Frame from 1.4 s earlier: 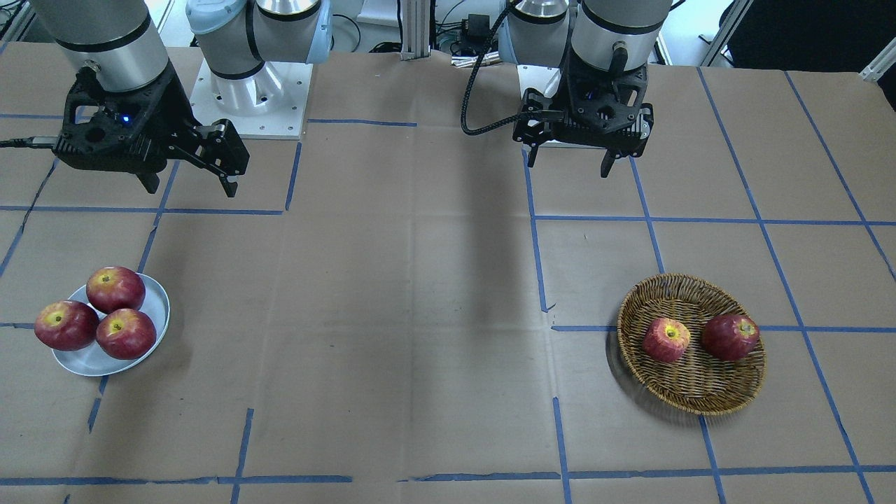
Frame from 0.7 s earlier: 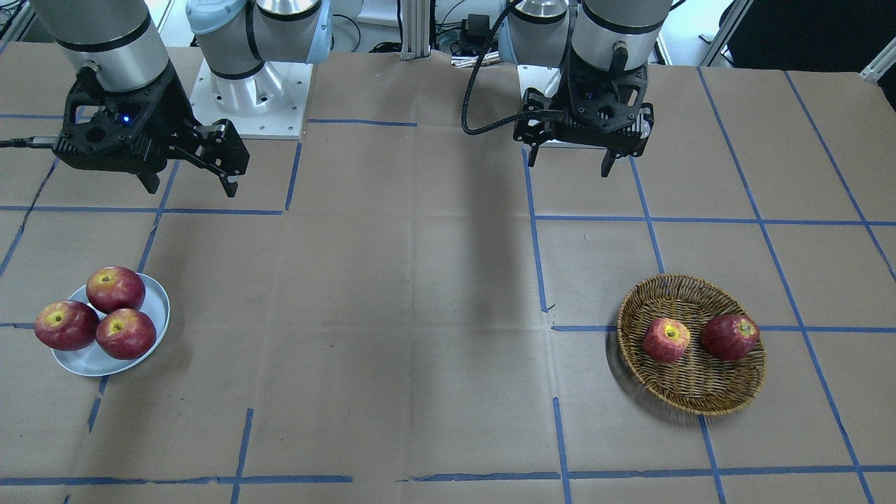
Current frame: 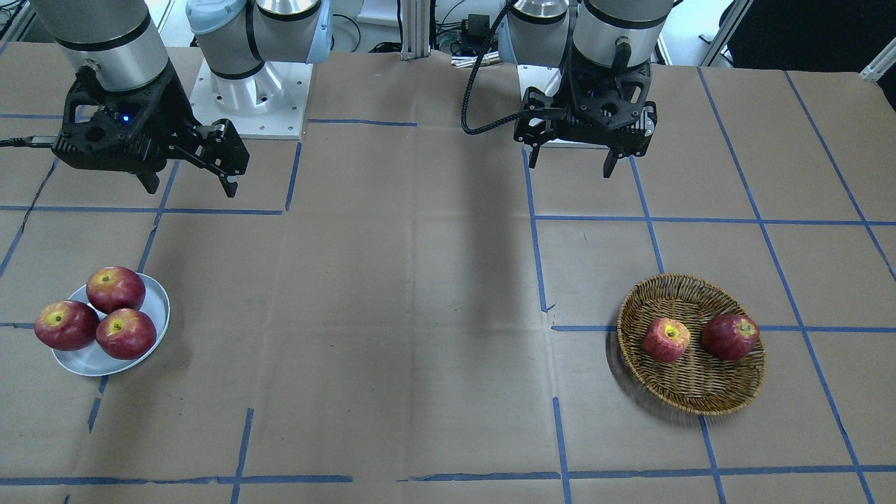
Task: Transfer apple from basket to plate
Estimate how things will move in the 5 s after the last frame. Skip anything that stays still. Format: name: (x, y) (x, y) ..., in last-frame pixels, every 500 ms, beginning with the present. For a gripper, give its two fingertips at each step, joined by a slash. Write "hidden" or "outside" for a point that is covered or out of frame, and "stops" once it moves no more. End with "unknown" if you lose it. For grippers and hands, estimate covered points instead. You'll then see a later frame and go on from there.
red-yellow apple: (666, 340) (666, 340) (666, 340) (666, 340) (666, 340) (636, 335) (596, 329) (556, 323) hidden hidden (407, 318)
robot's left gripper: (602, 173)/(534, 165) (596, 205)/(531, 193) (654, 260)/(595, 243) (688, 311)/(636, 289) (690, 346)/(641, 321) (676, 356)/(641, 337) (674, 355)/(646, 342) (582, 336)/(551, 328) (468, 323)/(439, 316) (430, 323)/(403, 317) (425, 328)/(399, 321)

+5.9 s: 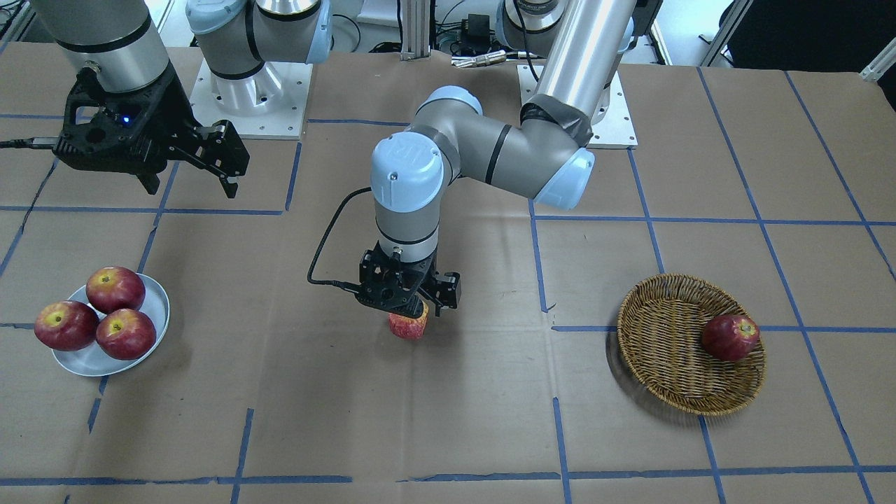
red-yellow apple: (407, 318) (407, 318) (407, 318) (407, 318) (407, 318) (407, 318) (407, 318) (407, 318) (406, 317) (374, 310) (250, 286)
robot's left gripper: (438, 310)/(387, 296) (525, 228)/(464, 214) (621, 135)/(554, 125) (637, 125)/(570, 117) stops
robot's right gripper: (231, 192)/(159, 188) (231, 192)/(159, 188) (256, 200)/(185, 194) (361, 234)/(295, 228) (426, 279)/(367, 274) (431, 297)/(377, 293) (433, 315)/(381, 311) (431, 317)/(381, 313) (424, 321)/(389, 318) (406, 315)/(373, 312) (262, 286)/(222, 284)

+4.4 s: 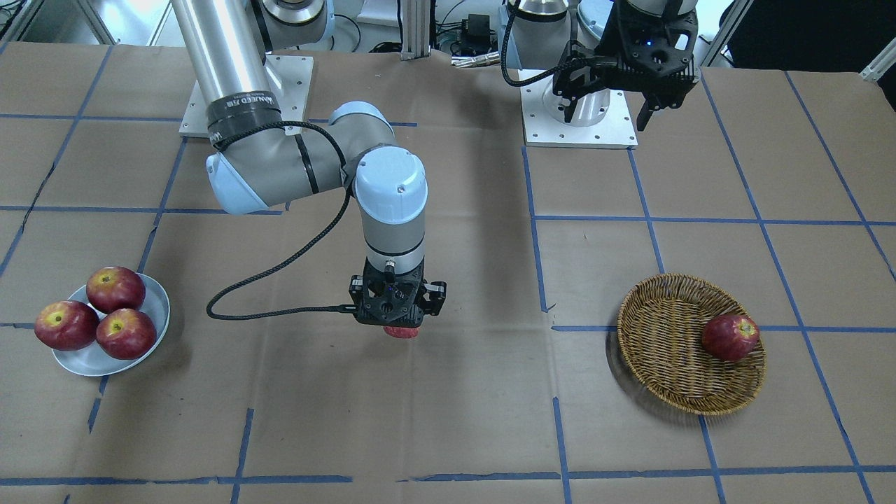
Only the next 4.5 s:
red-yellow apple: (402, 316) (275, 289) (185, 290) (102, 295) (71, 297) (76, 298) stops
robot's right gripper: (415, 319)/(383, 317) (304, 291)/(266, 289) (136, 280)/(93, 282) (85, 289)/(45, 293) (98, 301)/(60, 306) (98, 303)/(60, 308) (98, 301)/(35, 308) (76, 284)/(2, 291) (171, 217)/(99, 219) (233, 185)/(162, 187)

